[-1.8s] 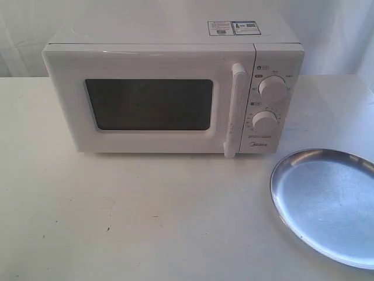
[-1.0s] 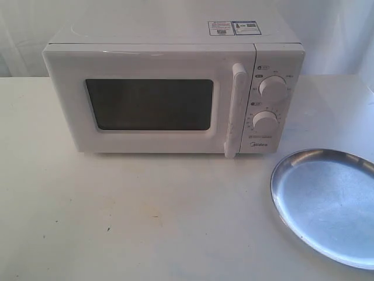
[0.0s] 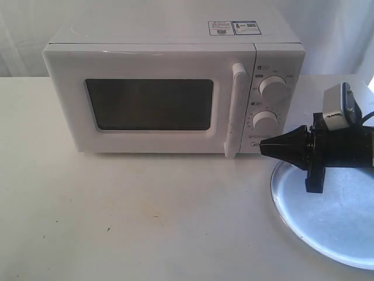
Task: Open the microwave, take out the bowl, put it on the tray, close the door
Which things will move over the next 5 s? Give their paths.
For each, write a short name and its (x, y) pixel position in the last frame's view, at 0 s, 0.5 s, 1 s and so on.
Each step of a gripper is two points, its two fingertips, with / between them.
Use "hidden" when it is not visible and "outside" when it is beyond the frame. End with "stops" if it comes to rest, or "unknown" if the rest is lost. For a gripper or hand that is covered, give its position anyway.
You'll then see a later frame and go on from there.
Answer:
black robot gripper: (261, 150)/(261, 143) (248, 130)/(254, 118) (224, 136)/(243, 110) (216, 127)/(235, 111) (214, 127)/(234, 111) (213, 127)/(233, 111) (212, 128)/(232, 112) (212, 130)/(232, 114) (227, 130)/(236, 119) (246, 133)/(248, 127) (238, 127)/(240, 122)

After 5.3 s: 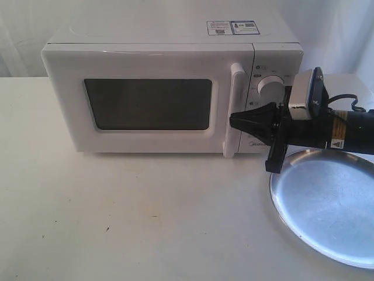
white microwave door: (152, 98) (151, 98) (149, 98) (145, 97) (145, 97) (146, 97) (148, 98) (148, 98) (148, 98) (147, 97) (143, 97)
black robot gripper: (230, 122)/(231, 117) (231, 136)/(238, 123) (221, 129)/(238, 109) (209, 131)/(232, 111) (209, 132)/(231, 111) (214, 131)/(231, 114) (237, 121)/(237, 115) (250, 125)/(252, 119) (237, 118)/(248, 107) (211, 123)/(232, 104) (204, 122)/(218, 106)

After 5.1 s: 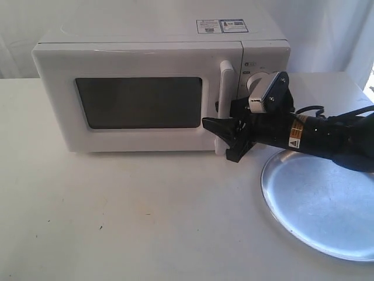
black robot gripper: (202, 122)/(216, 106) (200, 126)/(214, 107) (196, 141)/(213, 113) (197, 142)/(213, 114) (204, 147)/(223, 119) (213, 134)/(225, 119) (230, 121)/(234, 116) (252, 117)/(253, 110) (253, 111)/(256, 103) (234, 117)/(245, 104) (220, 117)/(236, 104)

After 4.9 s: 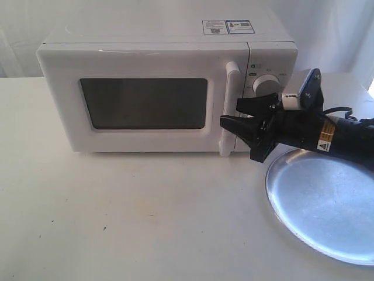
white microwave door: (147, 97) (147, 97) (147, 97) (147, 97) (147, 97) (144, 108) (140, 123) (128, 139) (113, 153) (96, 169) (45, 172)
black robot gripper: (220, 121)/(237, 105) (220, 106)/(236, 99) (220, 106)/(236, 98) (220, 108)/(235, 98) (220, 109)/(235, 98) (214, 125)/(227, 112) (206, 147)/(216, 131) (201, 136)/(205, 120) (220, 78)/(221, 70) (124, 144)/(123, 136) (130, 116)/(139, 106)

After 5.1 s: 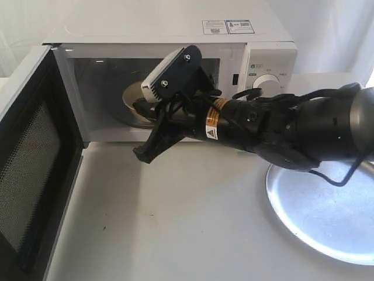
white microwave door: (30, 173) (30, 173) (30, 173) (30, 173) (30, 173) (30, 173) (30, 173) (30, 173) (44, 167) (138, 127) (146, 103)
cream ceramic bowl: (151, 101) (152, 97) (153, 94) (169, 110) (210, 152) hidden hidden (316, 188) (316, 188) hidden (316, 188)
black robot gripper: (134, 106)/(146, 96) (133, 104)/(144, 94) (132, 102)/(143, 91) (147, 116)/(156, 106) (185, 154)/(193, 145) (248, 171)/(256, 163) (226, 157)/(238, 147) (196, 143)/(210, 132) outside (85, 92)/(94, 86) (133, 67)/(142, 62)

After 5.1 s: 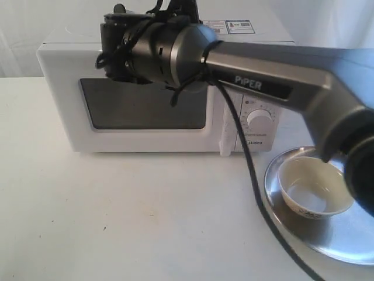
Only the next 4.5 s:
black robot gripper: (143, 61)/(152, 57) (202, 38)/(212, 32) (280, 161)/(289, 154) (292, 202)/(301, 195) outside outside outside outside outside outside

